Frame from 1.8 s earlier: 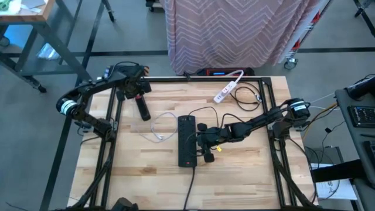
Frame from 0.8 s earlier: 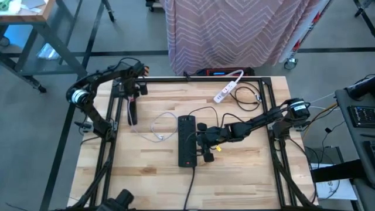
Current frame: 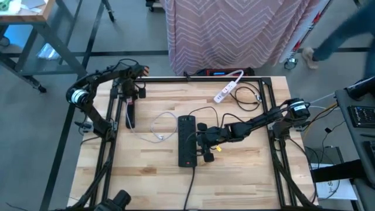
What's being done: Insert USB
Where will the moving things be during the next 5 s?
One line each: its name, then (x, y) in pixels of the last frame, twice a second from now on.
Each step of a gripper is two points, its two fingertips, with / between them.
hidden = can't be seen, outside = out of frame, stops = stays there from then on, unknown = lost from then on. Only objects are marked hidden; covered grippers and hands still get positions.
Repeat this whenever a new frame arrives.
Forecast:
robot's left gripper: (128, 106)/(132, 106) (125, 106)/(132, 107) (123, 105)/(130, 106) (123, 103)/(130, 103) (126, 104)/(131, 104) (124, 106)/(129, 106) (123, 104)/(129, 105) (122, 98)/(131, 98) (133, 87)/(140, 87) (156, 92)/(161, 96) (169, 115)/(170, 120)
robot's right gripper: (192, 150)/(190, 143) (192, 150)/(190, 142) (192, 150)/(190, 142) (192, 150)/(190, 142) (192, 150)/(190, 142) (192, 150)/(190, 142) (192, 150)/(190, 142) (192, 150)/(190, 142) (192, 150)/(190, 142) (198, 140)/(197, 132) (219, 110)/(224, 104)

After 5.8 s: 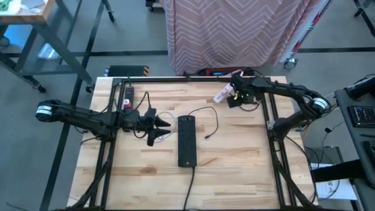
coiled black USB cable: (247, 97) (246, 104) (244, 110) (240, 114) (239, 119) (236, 132) (236, 130) (236, 130) (234, 129) (224, 120) (207, 101)
short black USB cable: (209, 119) (209, 119) (209, 120) (209, 126) (209, 126) (206, 133) stops
robot's right gripper: (238, 104)/(242, 103) (240, 103)/(243, 102) (244, 127)/(244, 127) (241, 125)/(241, 125) (241, 133)/(241, 133) (238, 127)/(238, 127) (242, 124)/(241, 119) (244, 125)/(243, 122) (242, 124)/(242, 123) (233, 116)/(233, 116) (222, 96)/(222, 96)

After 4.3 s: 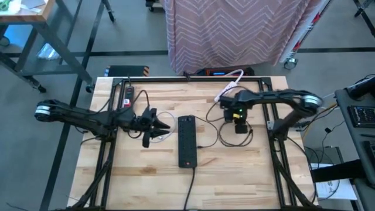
coiled black USB cable: (232, 128) (211, 107) (201, 92) (204, 93) (206, 92) (207, 92) stops
robot's left gripper: (170, 128)/(169, 132) (170, 130)/(169, 134) (171, 130)/(170, 134) (171, 131)/(170, 134) (171, 131)/(170, 135) (170, 129)/(170, 132) (171, 110)/(171, 113) (172, 93)/(172, 94) (176, 95)/(176, 95) stops
robot's right gripper: (238, 124)/(238, 124) (224, 103)/(224, 103) (219, 98)/(219, 98) (220, 89)/(220, 89) (224, 86)/(224, 85) (226, 84)/(226, 84) (225, 88)/(225, 88) (225, 87)/(225, 87) (227, 89)/(227, 88) (225, 93)/(225, 93) (226, 93)/(226, 93)

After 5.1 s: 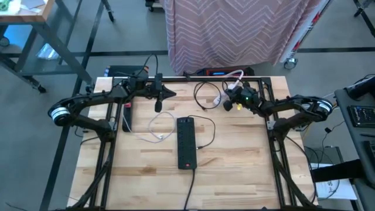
robot's left gripper: (176, 94)/(176, 94) (178, 94)/(178, 94) (174, 100)/(174, 100) (170, 99)/(170, 101) (160, 99)/(160, 101) (137, 106)/(136, 108) (146, 117)/(145, 120) (150, 124)/(150, 126) (151, 124)/(151, 127) (155, 126)/(155, 128) (151, 126)/(151, 129)
robot's right gripper: (226, 93)/(226, 93) (228, 94)/(228, 94) (227, 93)/(230, 91) (230, 77)/(236, 71) (233, 92)/(234, 83) (254, 115)/(252, 104) (250, 126)/(244, 118) (242, 132)/(238, 124) (239, 135)/(236, 126) stops

